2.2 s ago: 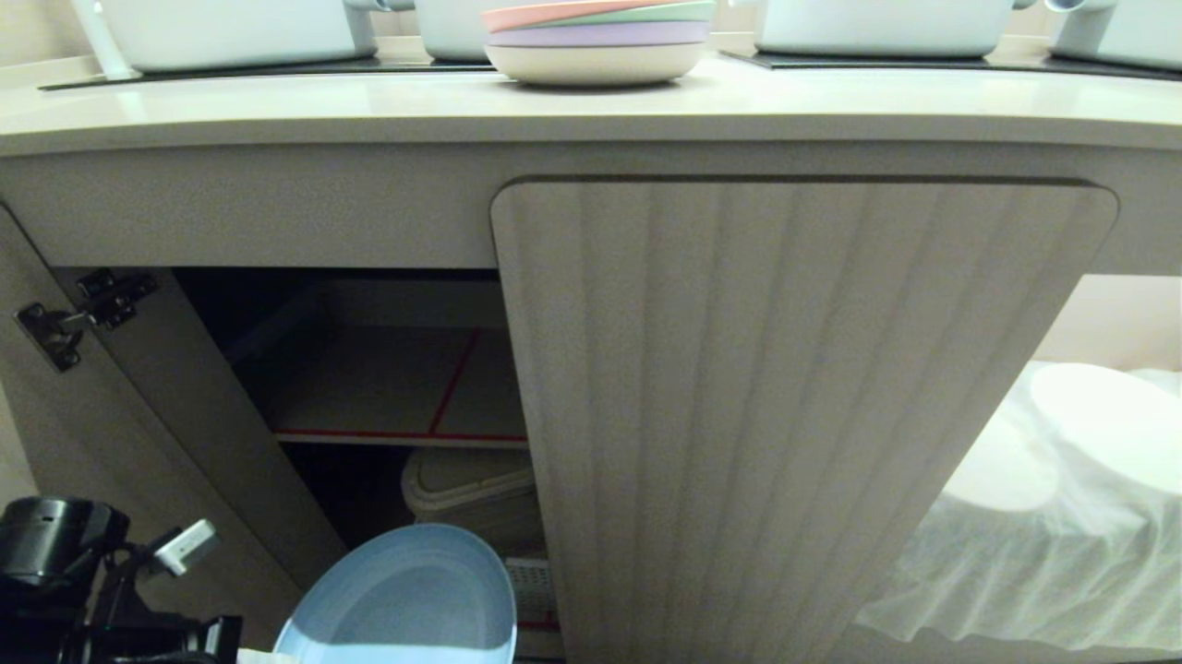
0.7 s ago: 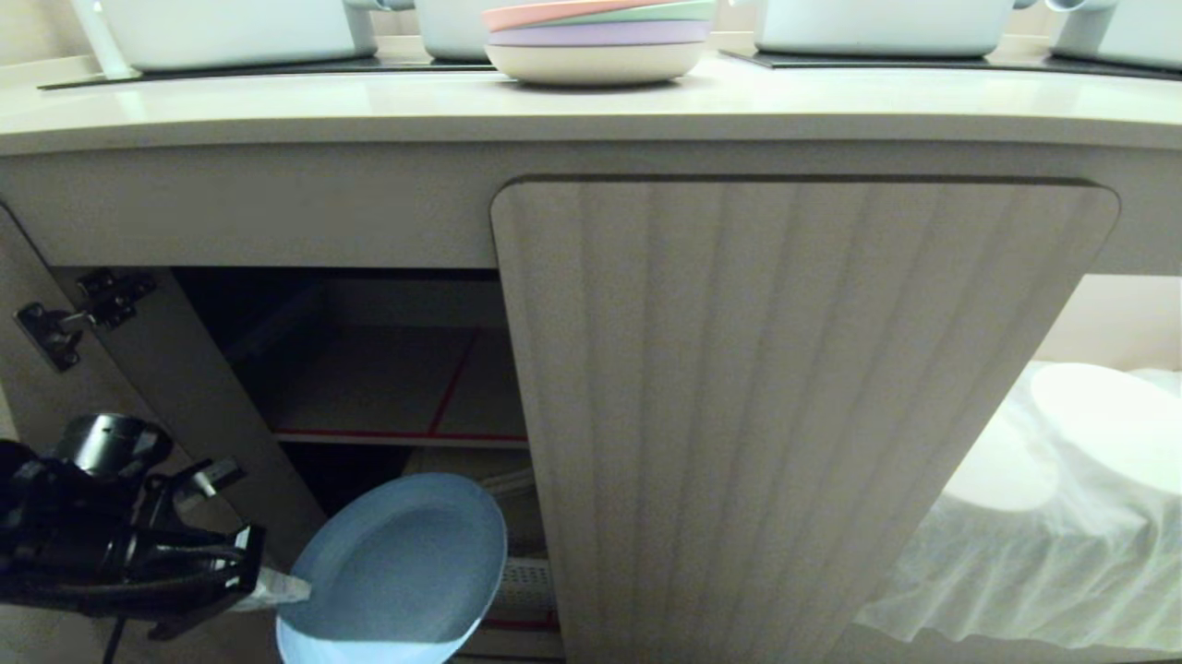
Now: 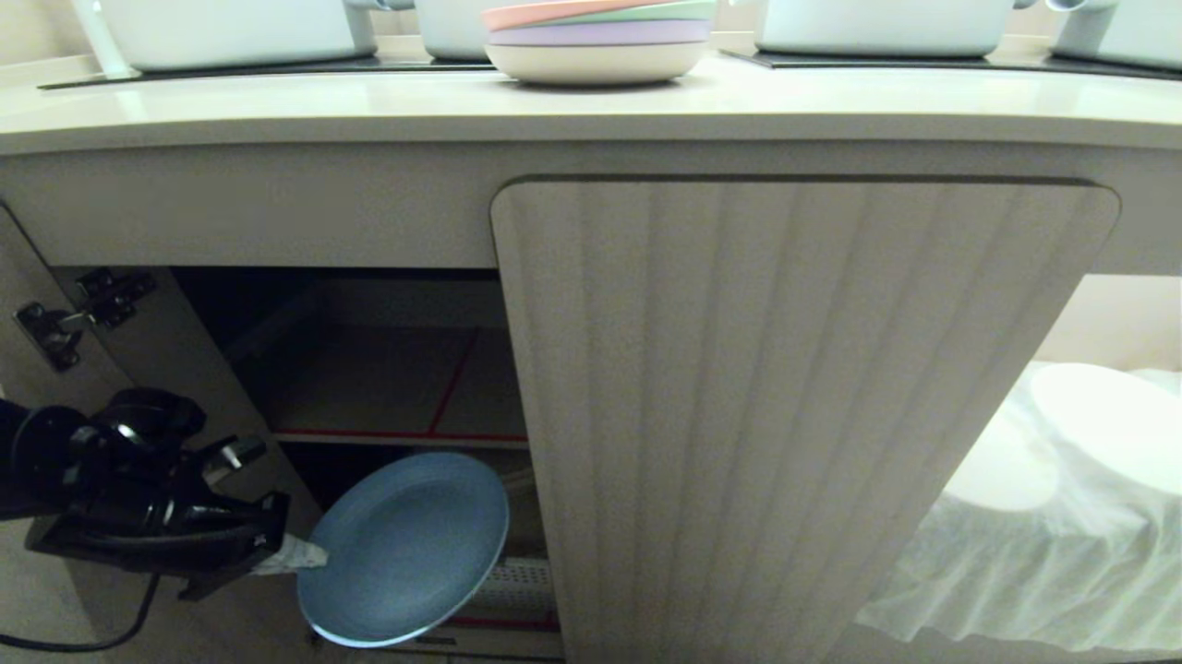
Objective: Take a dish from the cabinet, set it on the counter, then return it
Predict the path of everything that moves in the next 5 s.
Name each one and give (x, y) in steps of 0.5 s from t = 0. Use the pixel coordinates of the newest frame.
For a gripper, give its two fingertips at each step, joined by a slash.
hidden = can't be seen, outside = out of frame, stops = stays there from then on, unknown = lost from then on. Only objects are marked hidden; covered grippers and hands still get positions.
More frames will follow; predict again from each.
blue plate: (403, 550) (410, 527) (422, 507) (436, 488) (449, 469) (453, 456) (455, 449) (456, 444) (456, 437) (456, 424) (456, 411)
robot's left gripper: (311, 567)/(316, 564) (320, 546)/(324, 543) (338, 523)/(342, 521) (360, 502)/(364, 500) (368, 492)/(371, 489) (373, 483)/(377, 480) (377, 479)/(380, 477) (376, 475)/(380, 472) (379, 467)/(382, 464) (378, 454)/(381, 451) (383, 447)/(386, 444)

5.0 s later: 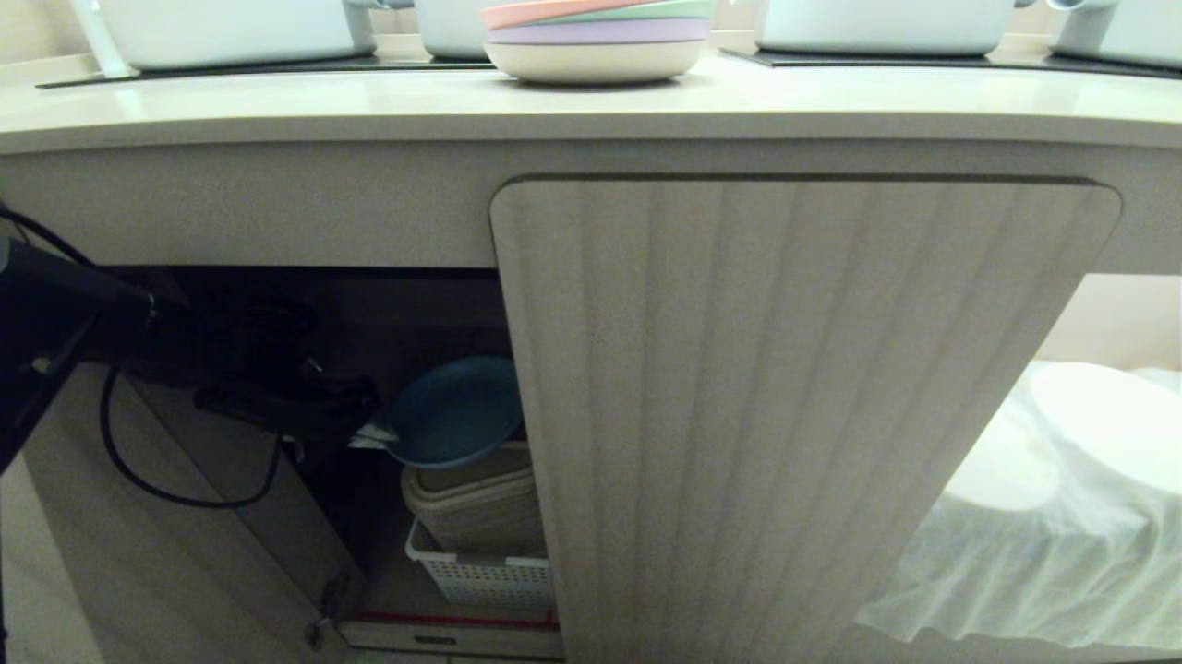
blue plate: (456, 411) (454, 413) (453, 407) (452, 399) (451, 393) (451, 392) (451, 389) (450, 385) stops
robot's left gripper: (383, 447)/(386, 444) (381, 444)/(384, 441) (378, 437)/(382, 435) (380, 431)/(383, 428) (381, 428)/(384, 425) (380, 427)/(384, 424) (380, 423)/(384, 420) stops

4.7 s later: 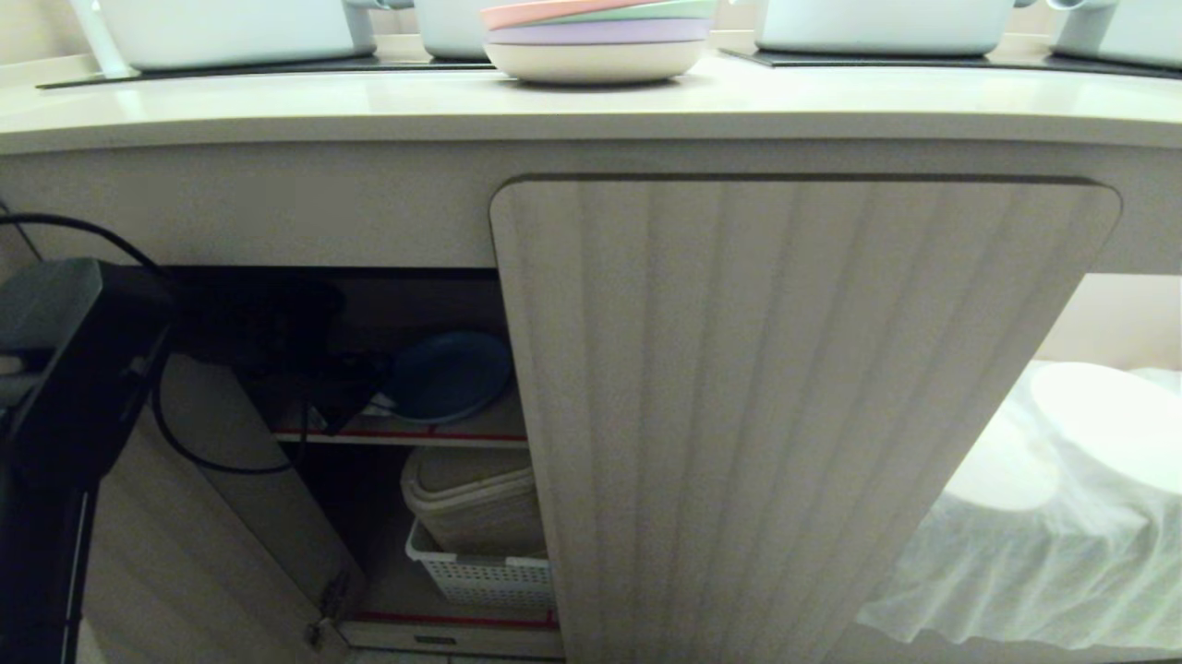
robot's left gripper: (378, 414)/(381, 411) (378, 415)/(381, 412) (378, 416)/(380, 414) (369, 423)/(388, 404) (359, 430)/(397, 392) (355, 434)/(400, 390) (350, 437)/(399, 391) (350, 440)/(400, 393) (349, 452)/(403, 402) (347, 447)/(403, 396) (350, 440)/(408, 393)

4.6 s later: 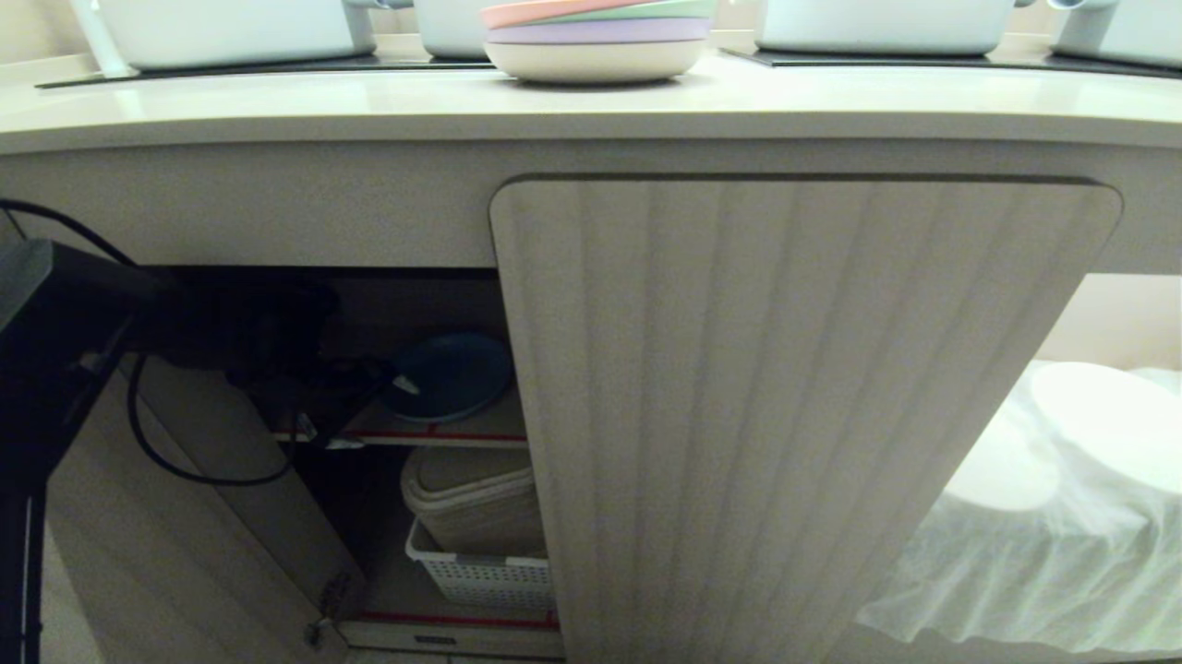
robot's left gripper: (348, 445)/(404, 393) (350, 440)/(408, 393) (350, 434)/(410, 391) (343, 436)/(405, 392) (344, 421)/(408, 384) (360, 417)/(397, 398) (379, 410)/(381, 409) (378, 420)/(380, 419) (374, 434)/(376, 434) (372, 439)/(375, 439) (366, 462)/(368, 462)

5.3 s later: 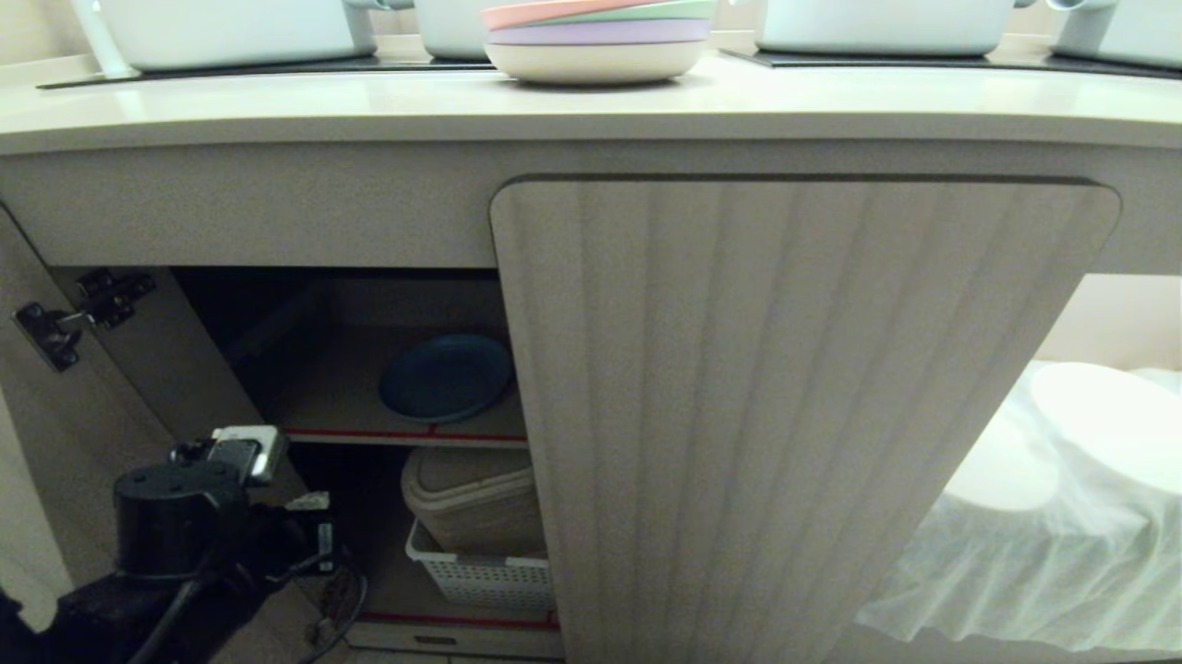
robot's left gripper: (309, 499)/(312, 498) (228, 519)/(232, 518) (192, 582)/(195, 582) outside outside outside outside outside outside outside outside

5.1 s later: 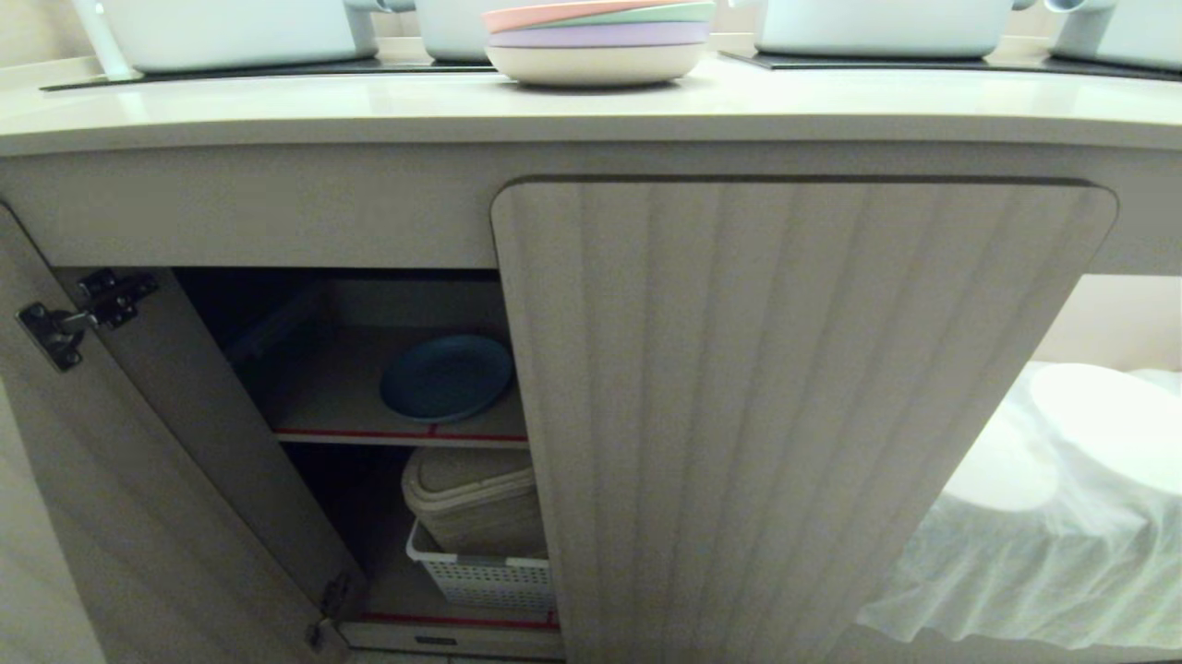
blue plate: (447, 376) (447, 376) (447, 376) (447, 376) (447, 376) (447, 376) (448, 374) (450, 369) (463, 344) (477, 312) (486, 294)

